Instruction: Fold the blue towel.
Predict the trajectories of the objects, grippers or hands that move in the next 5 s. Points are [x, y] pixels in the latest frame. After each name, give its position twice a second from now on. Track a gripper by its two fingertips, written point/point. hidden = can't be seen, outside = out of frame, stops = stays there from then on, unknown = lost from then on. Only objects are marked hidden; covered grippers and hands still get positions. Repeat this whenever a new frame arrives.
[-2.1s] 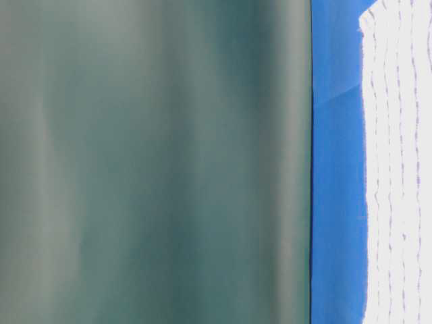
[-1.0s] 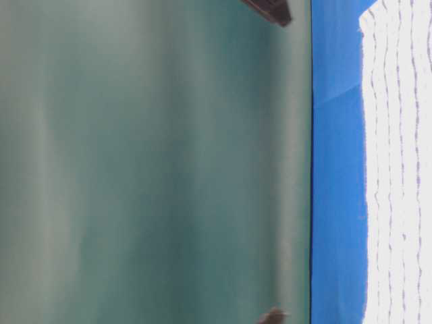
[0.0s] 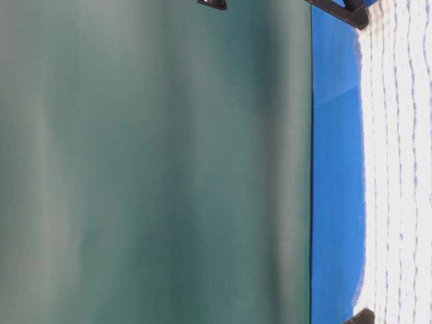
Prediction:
white towel with blue stripes: [397, 162] [397, 163] [390, 159] [372, 163] [382, 166] [401, 174] [416, 175] [427, 159] stops
left gripper: [369, 310]/[373, 315] [361, 309]/[367, 313] [347, 306]/[353, 311] [319, 323]/[322, 323] outside outside outside outside outside [340, 311]/[361, 323] [409, 316]/[426, 323]
right gripper: [361, 28]/[367, 24] [358, 29]/[364, 24] [333, 28]/[339, 24] [310, 1]/[314, 1] outside outside outside outside outside [345, 0]/[369, 0] [400, 5]/[420, 3]

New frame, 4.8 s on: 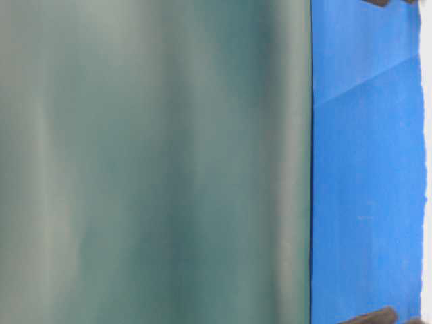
white towel with blue stripes: [427, 159] [428, 159] [428, 159] [397, 151] [384, 147] [364, 133] [358, 40] [351, 34] [386, 66] [384, 125] [378, 145]
left gripper: [394, 312]/[422, 323] [428, 322]/[431, 323] [427, 323]/[431, 323] [365, 310]/[371, 315] [345, 274]/[351, 280] [326, 157]/[331, 162] [281, 1]/[288, 1] [279, 0]/[287, 0] [350, 21]/[358, 22] [388, 123]/[395, 128] [413, 187]/[420, 192]
right gripper: [385, 4]/[413, 1] [420, 7]/[429, 5] [421, 1]/[428, 1] [332, 1]/[338, 0] [304, 36]/[311, 31] [256, 77]/[261, 73] [239, 53]/[244, 49] [266, 41]/[271, 37] [277, 102]/[282, 98] [269, 152]/[274, 148] [279, 177]/[284, 173]

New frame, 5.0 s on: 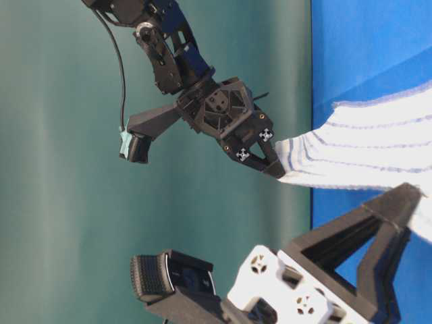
white towel with blue stripes: [378, 145] [385, 162] [385, 164] [385, 164] [385, 164] [385, 164] [385, 164] [384, 163] [383, 163] [379, 165] [371, 168]
left gripper: [413, 187]/[420, 192] [418, 187]/[431, 204] [393, 289]/[416, 310] [319, 268]/[331, 281] [275, 229]/[280, 234] [300, 215]/[305, 219] [327, 201]/[332, 206] [339, 196]/[343, 200] [340, 195]/[344, 199] [323, 196]/[327, 200] [302, 196]/[306, 200]
right gripper: [279, 177]/[283, 173] [285, 183]/[291, 179] [279, 172]/[285, 168] [283, 123]/[289, 119] [288, 103]/[294, 98] [311, 112]/[317, 107] [335, 121]/[340, 117] [340, 121]/[344, 117] [335, 119]/[340, 114] [322, 125]/[327, 120] [306, 129]/[311, 124]

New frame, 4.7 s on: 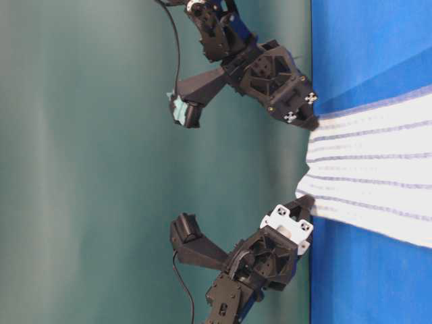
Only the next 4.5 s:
white towel with blue stripes: [375, 167] [368, 168] [361, 168] [363, 165] [378, 159] [393, 152] [403, 151] [404, 157] [404, 164] [405, 167]
left gripper: [310, 196]/[313, 200] [296, 196]/[300, 199] [282, 195]/[286, 199] [292, 200]/[297, 204] [337, 214]/[344, 219] [383, 228]/[391, 234] [410, 236]/[419, 243] outside outside outside
right gripper: [313, 130]/[317, 125] [301, 129]/[306, 124] [290, 128]/[295, 123] [298, 119]/[304, 114] [335, 100]/[342, 94] [372, 81]/[381, 73] [394, 70]/[404, 61] outside outside outside

